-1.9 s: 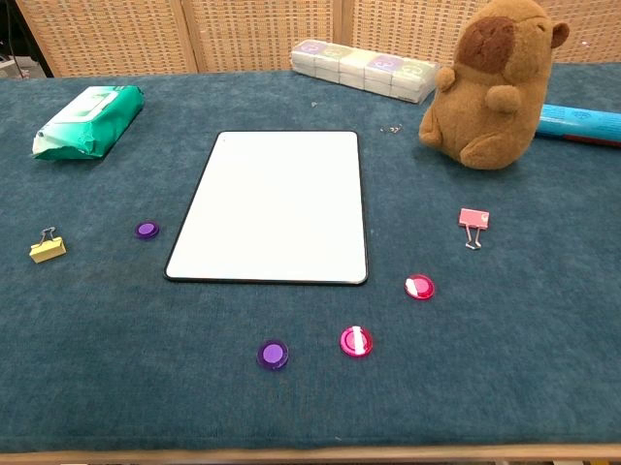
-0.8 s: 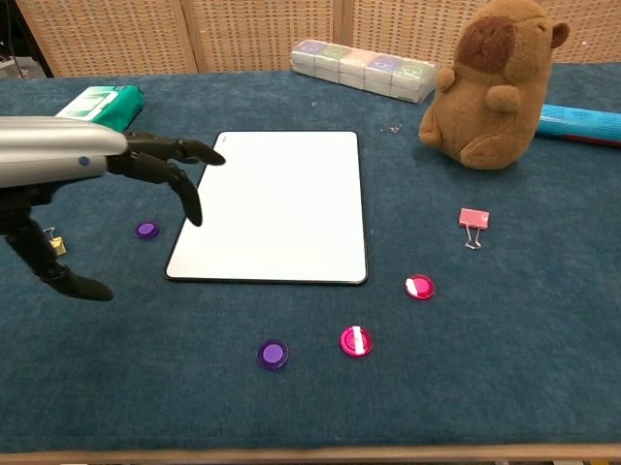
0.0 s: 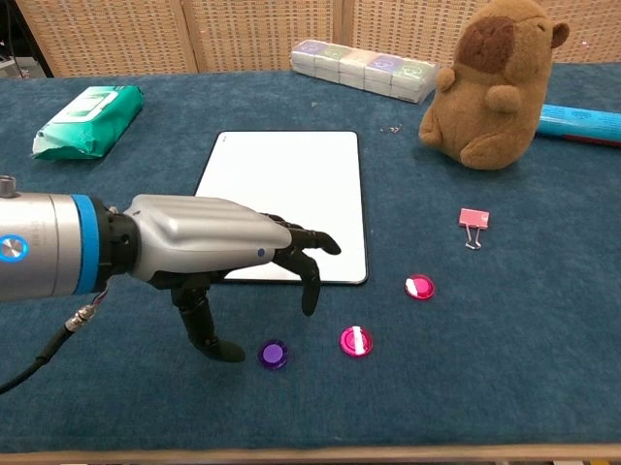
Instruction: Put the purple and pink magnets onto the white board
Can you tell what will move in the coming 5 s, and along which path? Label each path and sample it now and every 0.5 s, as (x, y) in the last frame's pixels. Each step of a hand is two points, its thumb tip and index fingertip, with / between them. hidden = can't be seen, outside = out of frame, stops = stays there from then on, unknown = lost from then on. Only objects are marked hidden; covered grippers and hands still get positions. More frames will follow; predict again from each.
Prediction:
purple round magnet: (273, 355) (273, 355) (273, 355) (268, 357) (261, 340) (251, 275) (235, 230) (231, 233) stops
left robot hand: (243, 357)/(308, 313) (255, 370)/(311, 328) (261, 374)/(312, 335) (258, 376)/(286, 350) (252, 359)/(277, 333) (244, 293)/(264, 267) (232, 245)/(246, 222) (214, 243)/(256, 194) (160, 231)/(196, 194) (129, 226)/(158, 199) (135, 233)/(157, 210)

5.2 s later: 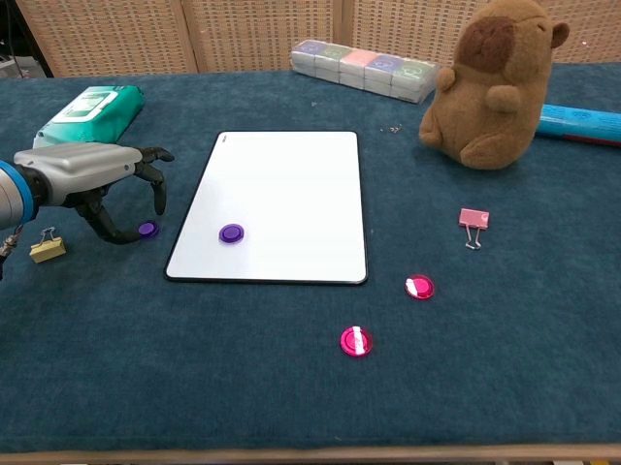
purple round magnet: (147, 229) (142, 229) (143, 227) (138, 221) (145, 203) (181, 176) (200, 190) (208, 196) stops
left robot hand: (139, 235)/(159, 213) (143, 242)/(161, 221) (144, 240)/(159, 218) (141, 229)/(146, 221) (150, 212)/(154, 204) (188, 184)/(190, 176) (206, 197)/(209, 191) (213, 196)/(226, 174) (207, 189)/(239, 128) (195, 191)/(234, 105) outside

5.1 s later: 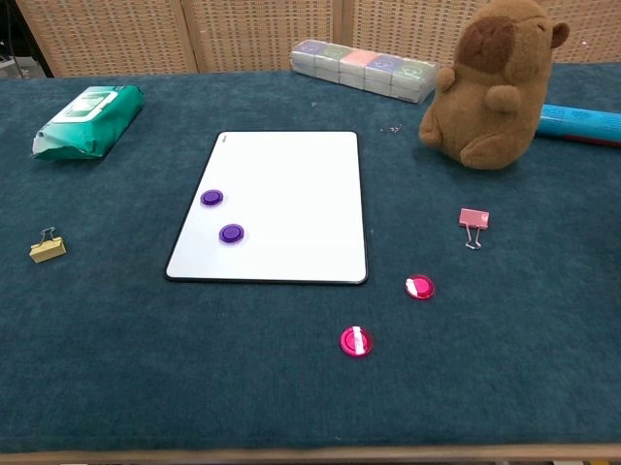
pink round magnet: (419, 287) (419, 287) (419, 287) (419, 287) (419, 287) (420, 287) (422, 285) (399, 254) (351, 200) (329, 183) (320, 185)
right robot hand: outside (518, 259)/(465, 190) (455, 286)/(415, 230) (435, 301)/(407, 256) (428, 302)/(403, 262) (424, 305)/(405, 270) (423, 303)/(411, 275) (399, 271)/(389, 244) (349, 215)/(342, 191) (327, 196)/(323, 174) (321, 196)/(312, 163)

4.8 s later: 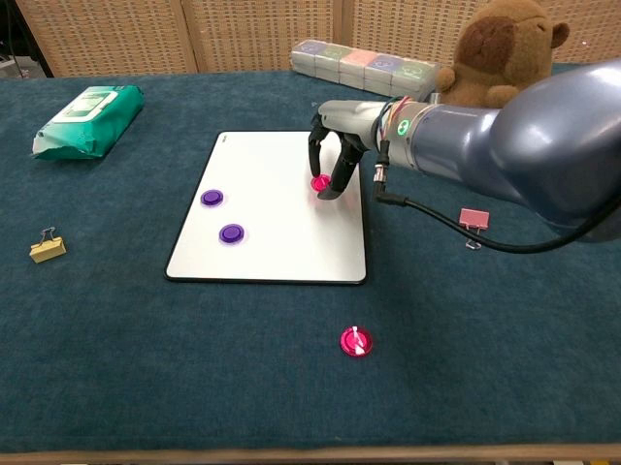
pink round magnet: (356, 341) (356, 341) (356, 341) (356, 341) (356, 341) (356, 341) (356, 341) (352, 325) (334, 244) (354, 207) (352, 215)
right robot hand: (319, 196)/(316, 175) (324, 196)/(305, 143) (356, 246)/(323, 183) (392, 317)/(351, 262) (379, 356)/(344, 302) (362, 365)/(335, 319) (357, 362)/(338, 326) (351, 344)/(340, 314) (332, 261)/(322, 233) (349, 220)/(346, 198) (348, 227)/(345, 205)

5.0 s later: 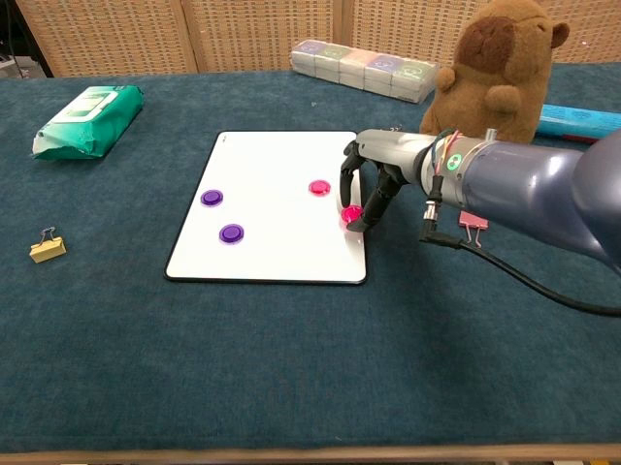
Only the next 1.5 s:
right robot hand: (348, 227)/(345, 205) (343, 231)/(337, 205) (338, 218)/(324, 183) (336, 200)/(317, 161)

